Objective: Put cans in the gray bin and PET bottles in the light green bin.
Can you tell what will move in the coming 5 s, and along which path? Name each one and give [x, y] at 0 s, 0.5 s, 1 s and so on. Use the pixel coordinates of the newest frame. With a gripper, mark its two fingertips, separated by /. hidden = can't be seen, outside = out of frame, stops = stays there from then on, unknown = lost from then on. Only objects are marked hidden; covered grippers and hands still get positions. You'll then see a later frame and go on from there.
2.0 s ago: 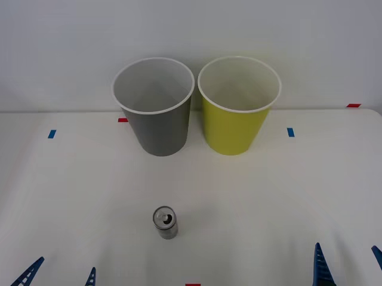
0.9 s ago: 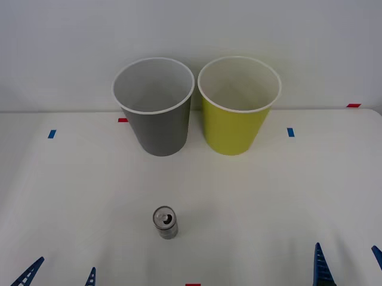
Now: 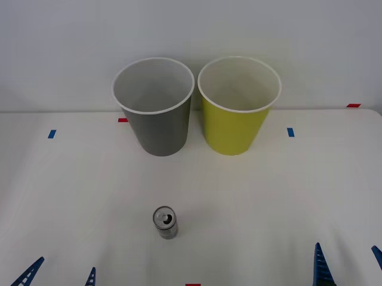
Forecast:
robot's left gripper: [91, 270]/[44, 260] [91, 270]/[44, 260] [92, 277]/[46, 266] [116, 265]/[79, 241] [145, 251]/[113, 223] [166, 248]/[136, 218] [177, 241]/[149, 210] [185, 235]/[157, 205] [192, 230]/[164, 201] [186, 220]/[173, 206] [180, 214]/[179, 214]

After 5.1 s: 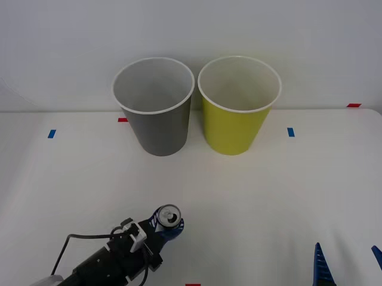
small drink can: [169, 221] [159, 202] [145, 174] [115, 124] [85, 74] [114, 48] [143, 45] [153, 50] [153, 51] [154, 50] hidden
robot's left gripper: [179, 214]/[179, 213] [169, 196]/[168, 196] [155, 167]/[155, 167] [128, 141]/[127, 141] [101, 67]/[100, 67] [123, 37]/[122, 36] [156, 37]/[155, 37] [164, 43]/[163, 43] [163, 43]/[162, 42] [169, 46]/[152, 39] [160, 35]/[124, 19]

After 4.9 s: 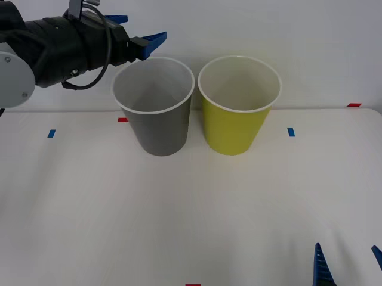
robot's left gripper: [163, 36]/[128, 21] [134, 65]/[96, 46] [128, 131]/[92, 112] [129, 161]/[94, 146] [140, 181]/[102, 167] [138, 203]/[96, 191] [129, 231]/[85, 220] [108, 263]/[58, 255] [104, 272]/[54, 265] stops

